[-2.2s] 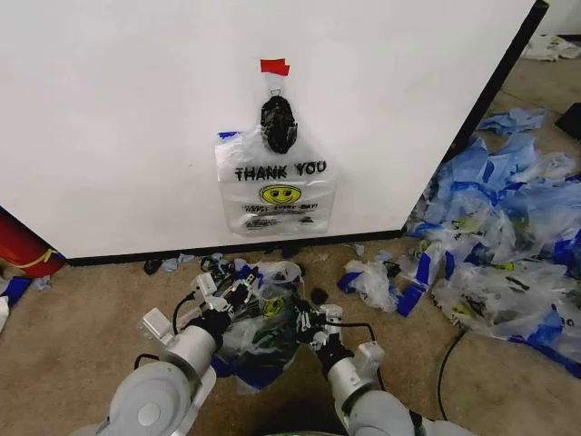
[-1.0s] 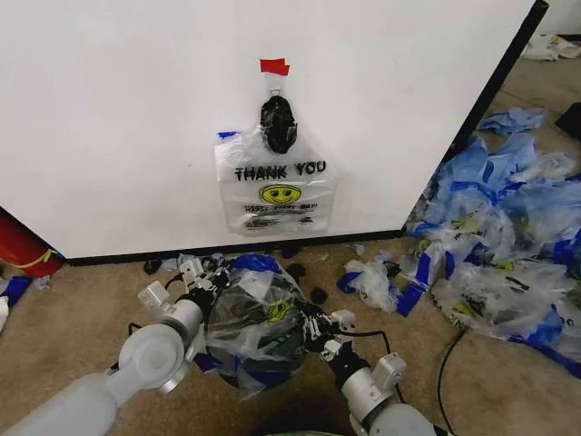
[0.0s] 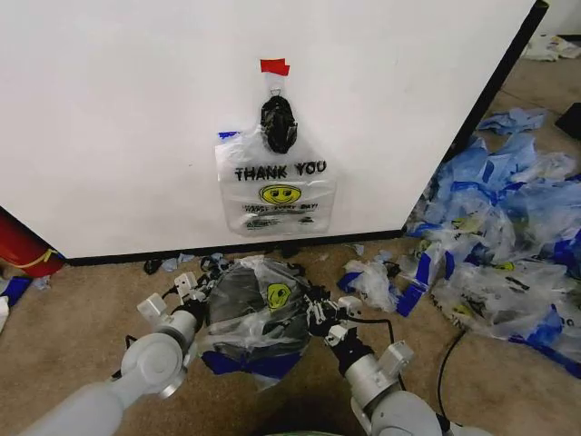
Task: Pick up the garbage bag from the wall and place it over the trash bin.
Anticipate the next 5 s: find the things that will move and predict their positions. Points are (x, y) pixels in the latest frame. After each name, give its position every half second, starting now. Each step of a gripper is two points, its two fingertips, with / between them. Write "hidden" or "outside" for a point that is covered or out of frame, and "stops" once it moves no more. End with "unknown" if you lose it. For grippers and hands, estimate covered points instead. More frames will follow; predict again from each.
clear plastic garbage bag with blue handles: (256, 320) (261, 312) (266, 304) (271, 296) (286, 274) (290, 261) (287, 265) (284, 264) (285, 261) stops
round black trash bin: (258, 313) (264, 306) (271, 298) (277, 291) (292, 270) (297, 257) (293, 262) (290, 262) (292, 258) (294, 253) (293, 250)
robot's left gripper: (223, 274)/(224, 274) (223, 266)/(225, 265) (201, 266)/(218, 257) (193, 265)/(221, 253) (220, 296)/(250, 281) (235, 322)/(263, 303) (237, 316)/(264, 297) (248, 309)/(268, 293) (256, 303)/(261, 299) (258, 304)/(259, 304) (257, 309)/(257, 309)
robot's right gripper: (304, 284)/(303, 284) (308, 279)/(308, 280) (310, 278)/(310, 278) (320, 270)/(319, 270) (337, 250)/(336, 249) (343, 240)/(343, 240) (337, 244)/(337, 244) (332, 244)/(332, 244) (335, 242)/(335, 242) (339, 236)/(339, 236) (340, 233)/(340, 233)

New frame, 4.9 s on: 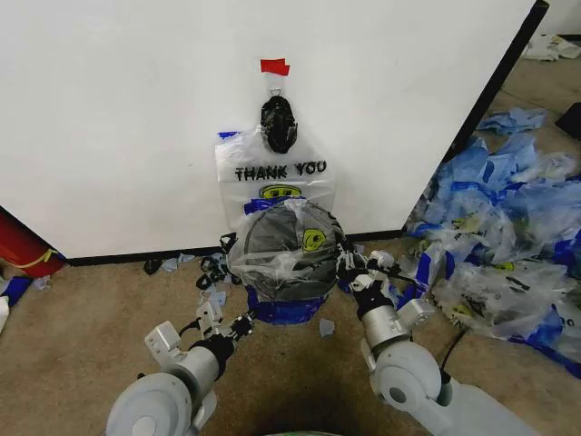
clear plastic garbage bag with blue handles: (288, 258) (287, 258) (289, 258) (289, 259) (289, 259) (291, 258) (291, 259) (285, 270) (274, 287) (259, 293) (244, 291)
round black trash bin: (294, 250) (290, 252) (290, 253) (291, 253) (292, 252) (293, 250) (293, 250) (287, 259) (275, 277) (260, 286) (244, 288)
robot's left gripper: (257, 309)/(257, 308) (254, 316)/(254, 316) (253, 322)/(254, 321) (223, 335)/(239, 323) (206, 362)/(236, 340) (215, 336)/(243, 315) (220, 335)/(248, 315) (190, 266)/(220, 254) (232, 263)/(242, 257) (256, 275)/(256, 275) (265, 274)/(265, 274)
robot's right gripper: (340, 234)/(340, 234) (338, 234)/(337, 234) (337, 237)/(336, 237) (340, 236)/(339, 236) (340, 234)/(340, 234) (341, 233)/(341, 232) (341, 231)/(341, 231) (335, 241)/(334, 241) (317, 254)/(317, 254) (301, 258)/(301, 258) (280, 256)/(279, 256)

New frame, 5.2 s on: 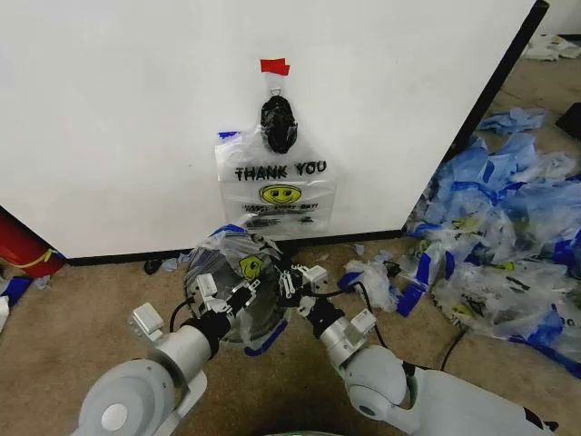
clear plastic garbage bag with blue handles: (238, 290) (237, 298) (240, 304) (244, 309) (248, 310) (252, 309) (255, 309) (258, 310) (256, 316) (264, 307) (268, 303)
round black trash bin: (238, 289) (237, 296) (239, 302) (243, 304) (248, 302) (252, 302) (256, 303) (259, 303) (257, 309) (266, 302) (270, 297)
robot's left gripper: (264, 275)/(264, 275) (261, 279)/(261, 279) (268, 276)/(268, 276) (273, 274)/(273, 274) (284, 276)/(285, 276) (296, 277)/(296, 277) (296, 278)/(296, 278) (285, 277)/(285, 277) (289, 274)/(289, 274) (291, 275)/(291, 275) (270, 278)/(270, 278)
robot's right gripper: (273, 252)/(273, 253) (273, 260)/(273, 260) (274, 263)/(273, 263) (276, 267)/(276, 267) (282, 266)/(281, 266) (286, 267)/(286, 267) (293, 266)/(293, 267) (294, 268)/(294, 269) (291, 276)/(291, 277) (300, 267)/(299, 268) (303, 264)/(303, 265)

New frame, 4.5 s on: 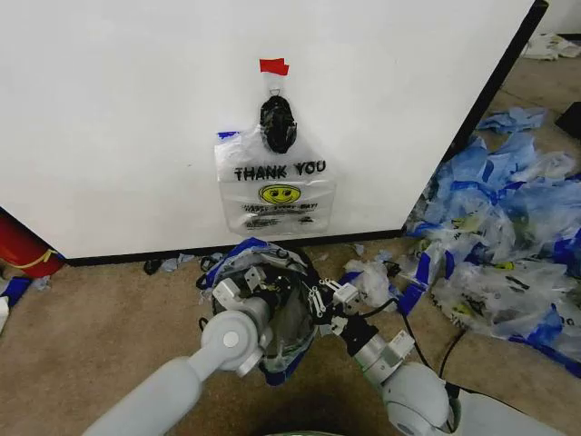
clear plastic garbage bag with blue handles: (264, 307) (268, 303) (264, 311) (261, 319) (258, 326) (257, 329) (257, 326) (261, 322) stops
round black trash bin: (266, 302) (270, 297) (266, 302) (263, 307) (261, 311) (260, 314) (261, 314) (265, 312) stops
robot's left gripper: (291, 275)/(291, 275) (270, 278)/(270, 278) (256, 263)/(256, 263) (255, 254)/(255, 254) (254, 255)/(254, 255) (253, 260)/(253, 260) (250, 264)/(253, 262) (250, 265)/(253, 263) (251, 269)/(253, 267) (235, 255)/(239, 253) (181, 237)/(202, 233)
robot's right gripper: (300, 267)/(299, 268) (303, 264)/(303, 265) (308, 268)/(308, 268) (302, 281)/(302, 281) (299, 286)/(298, 286) (298, 292)/(298, 292) (299, 295)/(294, 294) (309, 297)/(287, 296) (325, 301)/(295, 302) (365, 231)/(334, 237) (479, 198)/(434, 201)

